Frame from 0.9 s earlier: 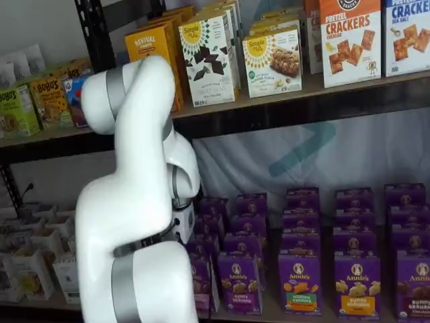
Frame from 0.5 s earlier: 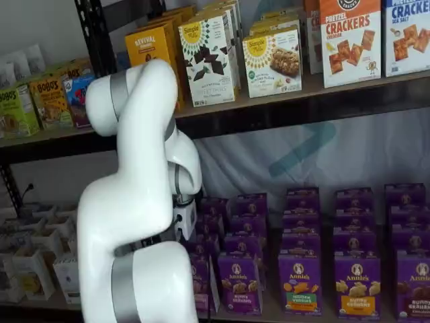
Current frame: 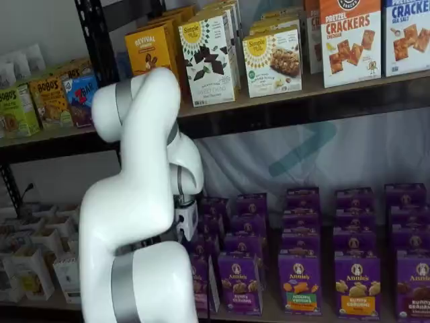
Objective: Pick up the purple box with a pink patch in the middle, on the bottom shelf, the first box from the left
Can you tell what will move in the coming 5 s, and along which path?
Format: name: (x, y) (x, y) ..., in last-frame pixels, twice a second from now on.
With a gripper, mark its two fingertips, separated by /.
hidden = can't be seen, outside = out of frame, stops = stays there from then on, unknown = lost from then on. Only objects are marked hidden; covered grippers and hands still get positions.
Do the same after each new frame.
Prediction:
gripper: (187, 258)/(195, 239) (191, 264)/(199, 245) (194, 271)/(201, 251) (195, 276)/(202, 256) (195, 280)/(202, 260) (195, 280)/(201, 264) (196, 280)/(201, 266) (196, 279)/(200, 268) stops

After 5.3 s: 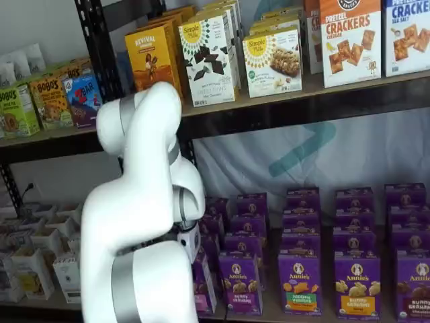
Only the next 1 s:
purple box with pink patch: (192, 282) (186, 279) (185, 275)
gripper: (194, 275)/(196, 267) (187, 269)/(190, 261) (184, 265)/(187, 256)

